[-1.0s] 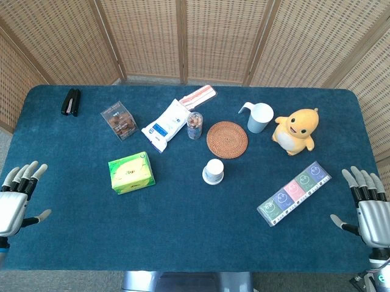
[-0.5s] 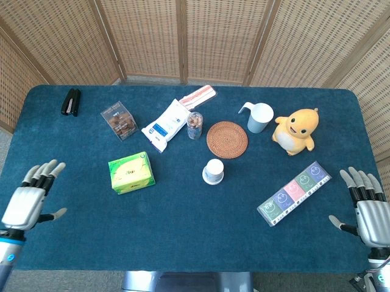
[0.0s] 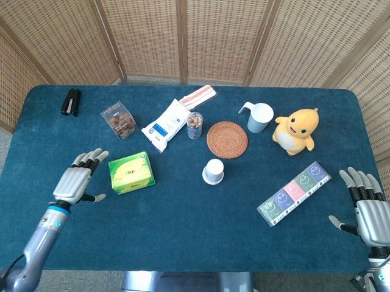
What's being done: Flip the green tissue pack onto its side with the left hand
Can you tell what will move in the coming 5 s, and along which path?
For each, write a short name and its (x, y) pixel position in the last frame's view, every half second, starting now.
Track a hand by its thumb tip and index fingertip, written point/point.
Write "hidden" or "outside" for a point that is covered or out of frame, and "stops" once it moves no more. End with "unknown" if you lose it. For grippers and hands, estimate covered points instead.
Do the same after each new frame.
green tissue pack: (132, 173) (133, 172) (132, 177) (131, 191) (129, 196) (126, 184) (127, 172) (127, 173) (127, 173) (127, 180) (131, 200)
left hand: (105, 195)/(107, 153) (118, 188)/(122, 155) (116, 193)/(122, 162) (114, 204)/(122, 174) (111, 206)/(118, 181) (106, 186)/(110, 147) (97, 167)/(99, 126) (103, 180)/(112, 137) (108, 190)/(122, 155) (112, 192)/(119, 169) (115, 207)/(122, 185)
right hand: (330, 217)/(341, 171) (330, 216)/(341, 171) (328, 217)/(339, 172) (327, 218)/(337, 172) (327, 218)/(336, 173) (327, 218)/(336, 173) stops

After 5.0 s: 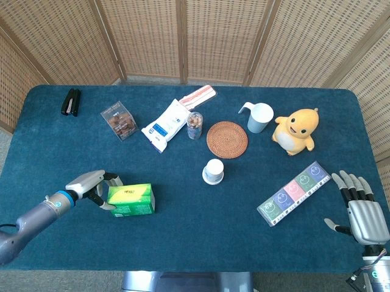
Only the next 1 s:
green tissue pack: (131, 200) (129, 184) (129, 181)
left hand: (115, 207)/(122, 185) (113, 186)/(119, 145) (89, 191)/(94, 147)

